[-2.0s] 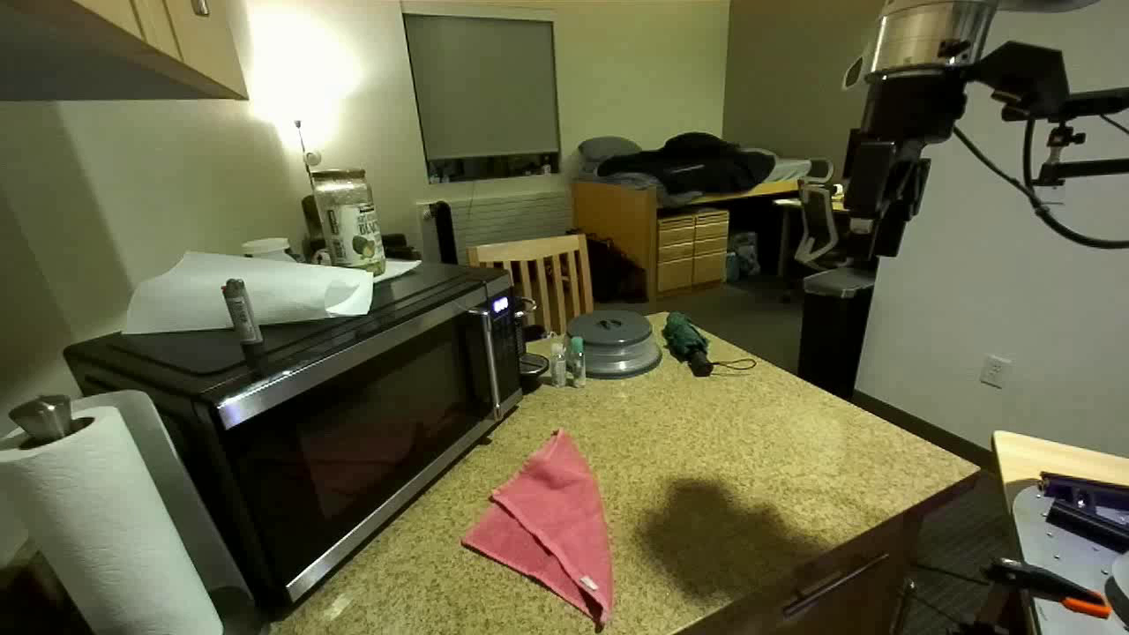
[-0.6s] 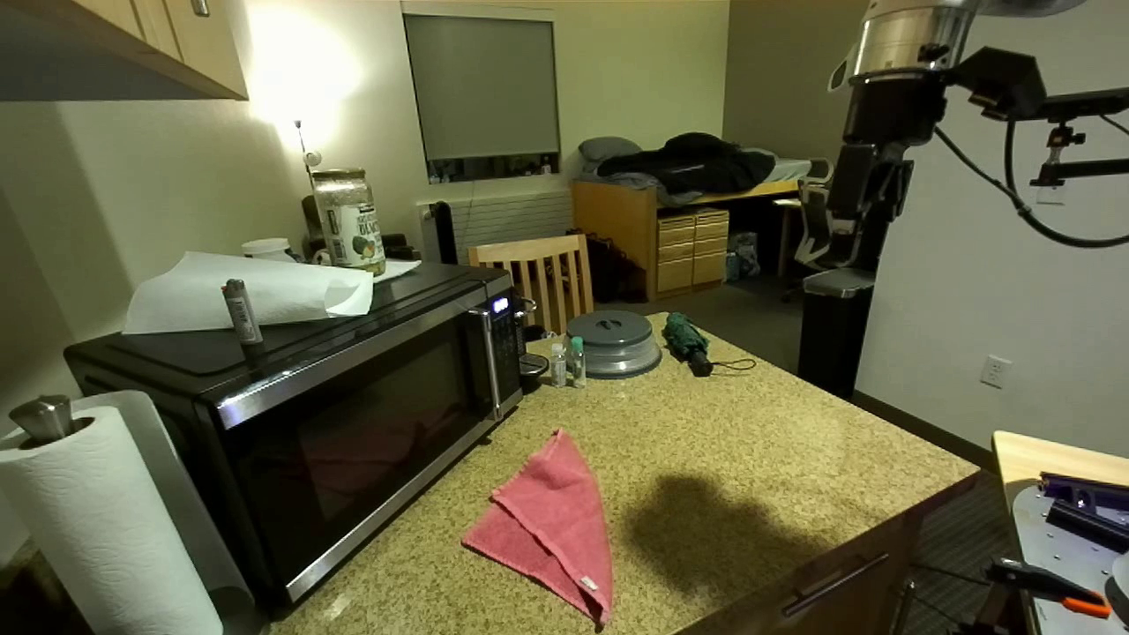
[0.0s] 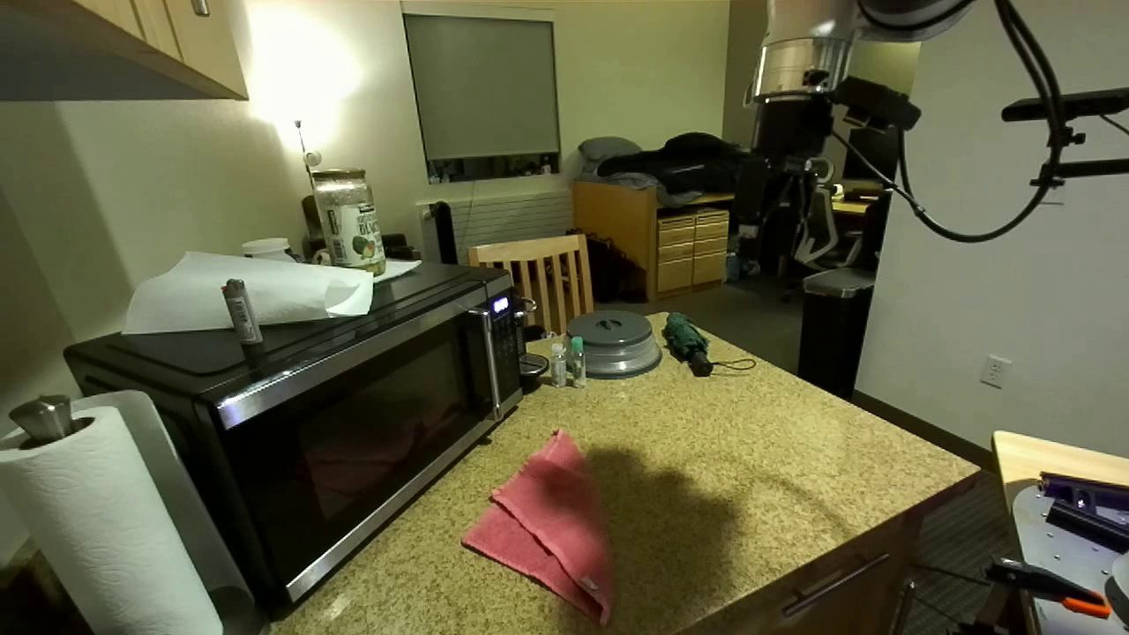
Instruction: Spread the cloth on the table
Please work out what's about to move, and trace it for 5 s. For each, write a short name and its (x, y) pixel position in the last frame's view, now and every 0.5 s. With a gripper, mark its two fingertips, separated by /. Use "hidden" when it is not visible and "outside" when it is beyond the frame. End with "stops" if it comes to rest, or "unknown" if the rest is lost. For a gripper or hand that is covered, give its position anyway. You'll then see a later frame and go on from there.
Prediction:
gripper: (783, 255)/(749, 260) (743, 277)/(711, 288) (720, 315)/(692, 331) (702, 334)/(678, 356) (689, 357)/(671, 389) (682, 367)/(666, 401) (682, 368)/(667, 402) (682, 368)/(667, 402) (674, 368)/(656, 402) (622, 386)/(601, 418) (592, 400)/(570, 431)

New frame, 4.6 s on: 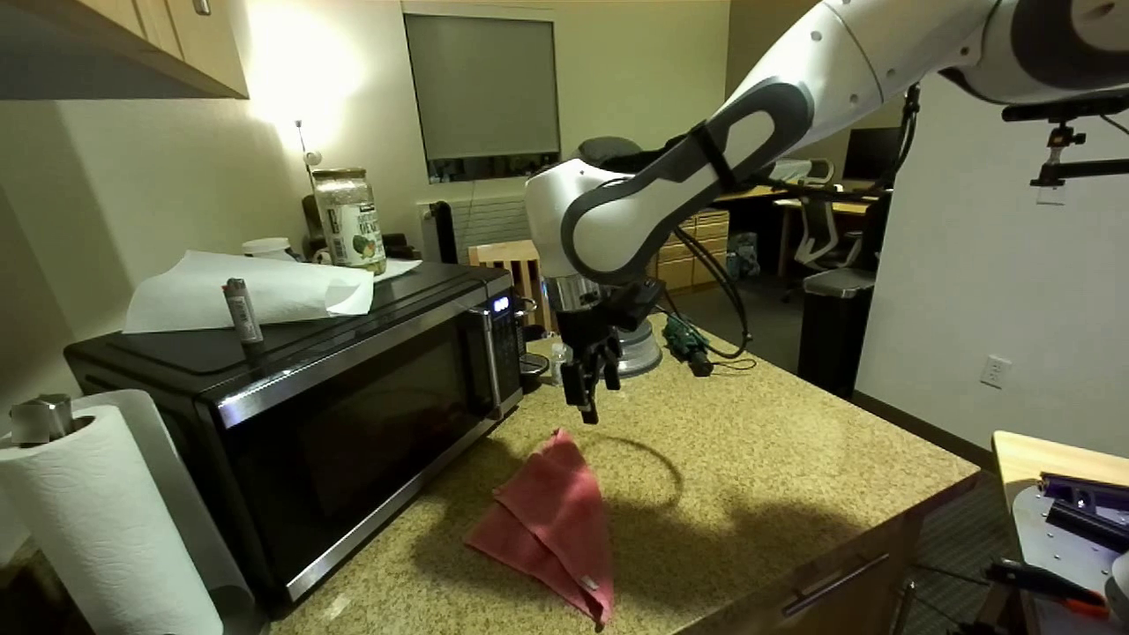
pink cloth: (552, 524) (552, 524) (552, 524) (552, 524) (552, 524) (552, 524) (552, 524) (551, 523) (551, 523) (545, 518) (529, 503)
gripper: (614, 389)/(593, 420) (588, 404)/(567, 435) (568, 421)/(552, 453) (557, 425)/(542, 457) (563, 435)/(550, 466) (562, 434)/(549, 464) (555, 438)/(543, 469) (541, 457)/(531, 485) (530, 458)/(526, 470) (526, 459)/(525, 461) (505, 416)/(504, 418)

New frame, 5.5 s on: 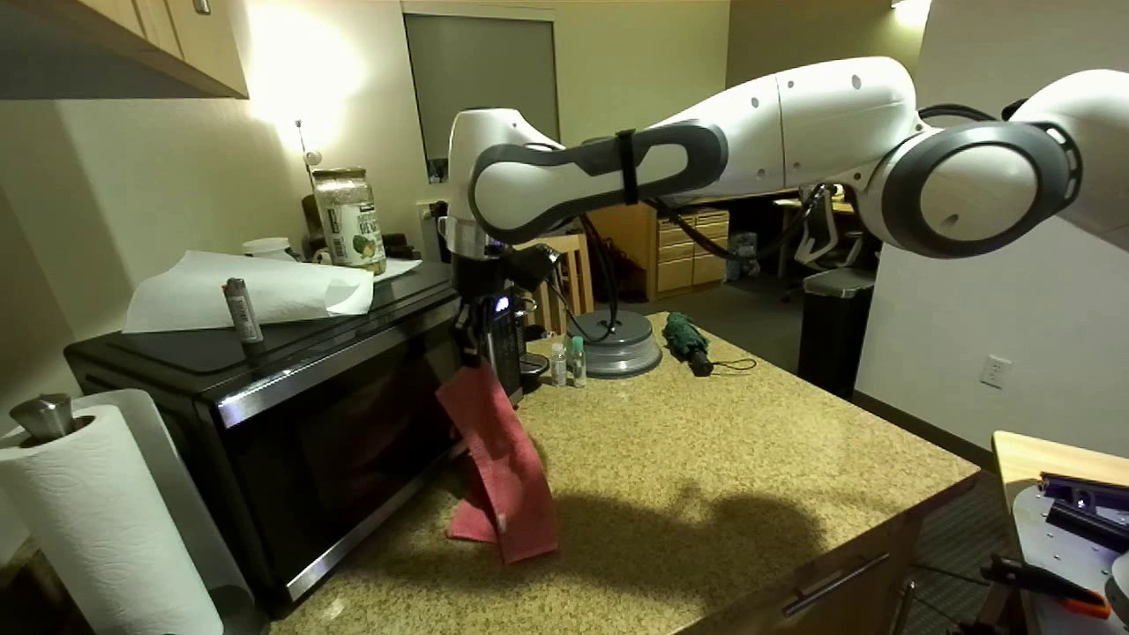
pink cloth: (499, 466) (497, 443) (495, 421) (509, 409) (568, 425) (628, 443) (648, 454) (669, 464) (680, 473) (674, 469) (666, 463)
gripper: (476, 363)/(475, 364) (464, 360)/(462, 362) (467, 334)/(465, 336) (495, 314)/(492, 315) (556, 314)/(554, 316) (640, 340)/(638, 342) (666, 330)/(664, 332) (680, 340)/(678, 341) (667, 368)/(665, 369) (651, 366)/(649, 368) (649, 365)/(647, 366)

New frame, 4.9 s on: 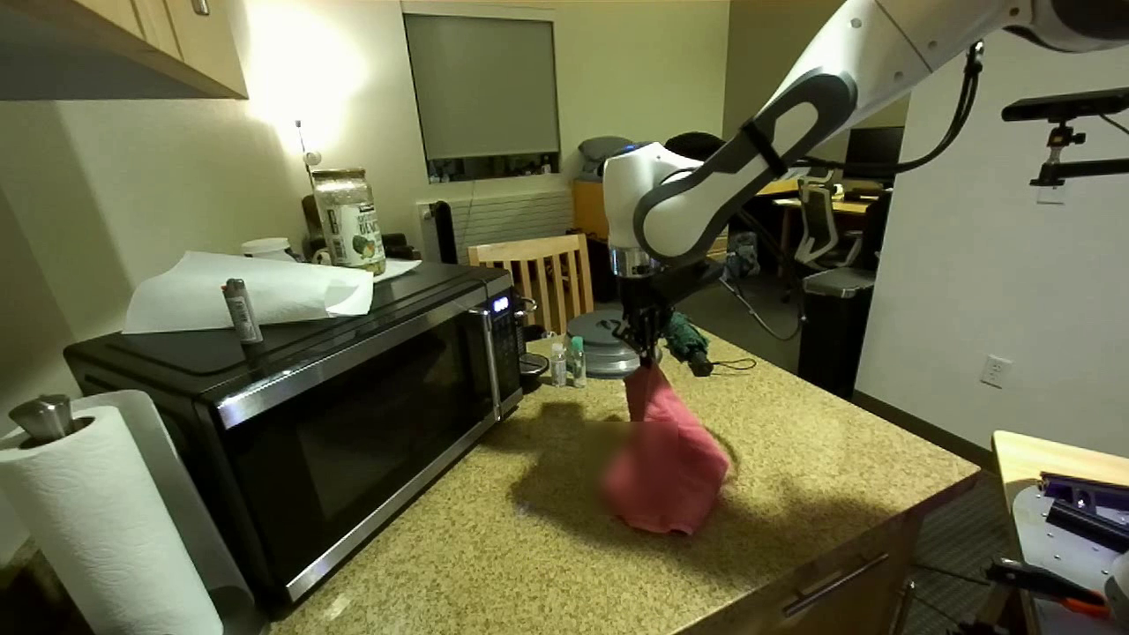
gripper: (650, 363)/(648, 364) (648, 380)/(646, 382) (646, 390)/(636, 398) (647, 388)/(635, 399) (647, 388)/(635, 399) (656, 376)/(632, 395) (665, 373)/(632, 398) (672, 382)/(635, 406) (675, 388)/(636, 411) (677, 397)/(637, 420) (680, 410)/(638, 432)

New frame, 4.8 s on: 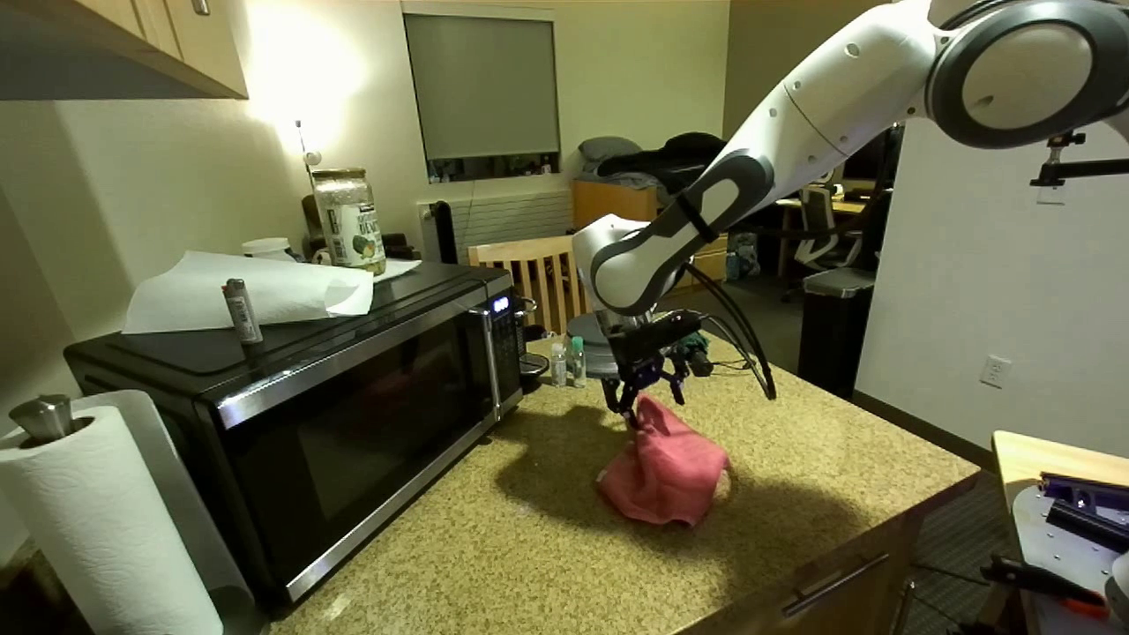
gripper: (680, 403)/(638, 425) (681, 419)/(637, 440) (716, 423)/(669, 445) (735, 427)/(684, 446) (748, 438)/(697, 458) (739, 441)/(689, 458) (727, 436)/(678, 452) (735, 442)/(687, 458) (737, 452)/(690, 467) (721, 460)/(692, 467) (704, 457)/(700, 458)

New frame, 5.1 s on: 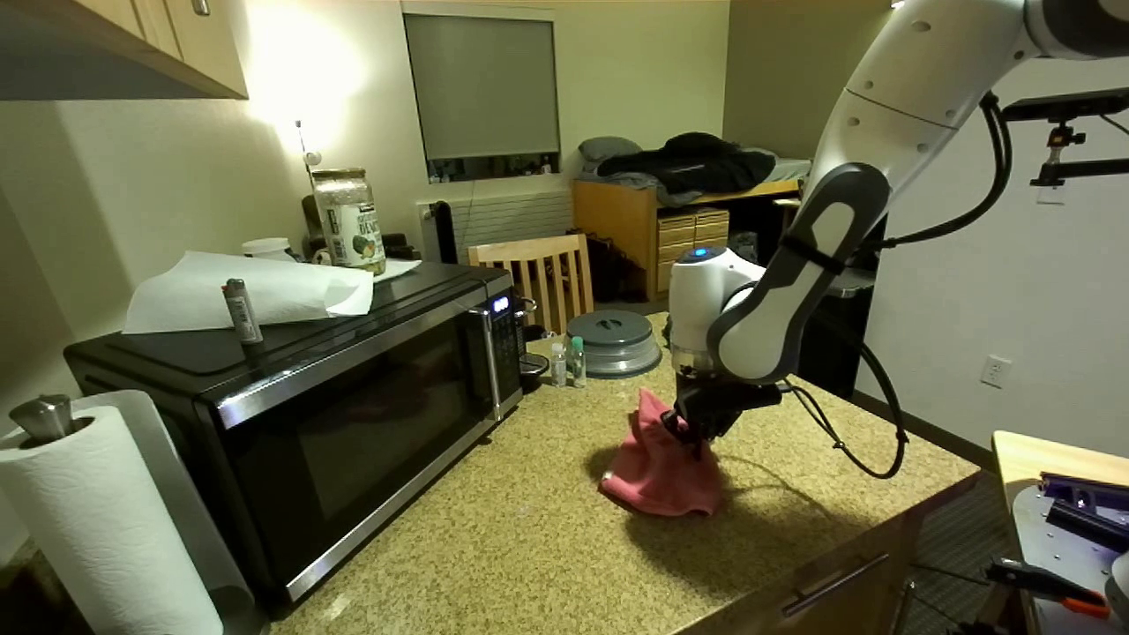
pink cloth: (663, 462) (667, 464) (681, 463) (699, 465) (720, 474) stops
gripper: (703, 455)/(700, 456) (704, 445)/(700, 446) (716, 424)/(713, 425) (730, 422)/(725, 424) (747, 426)/(716, 438) (745, 418)/(694, 440) (691, 404)/(646, 425) (679, 404)/(637, 426) (667, 408)/(627, 430) stops

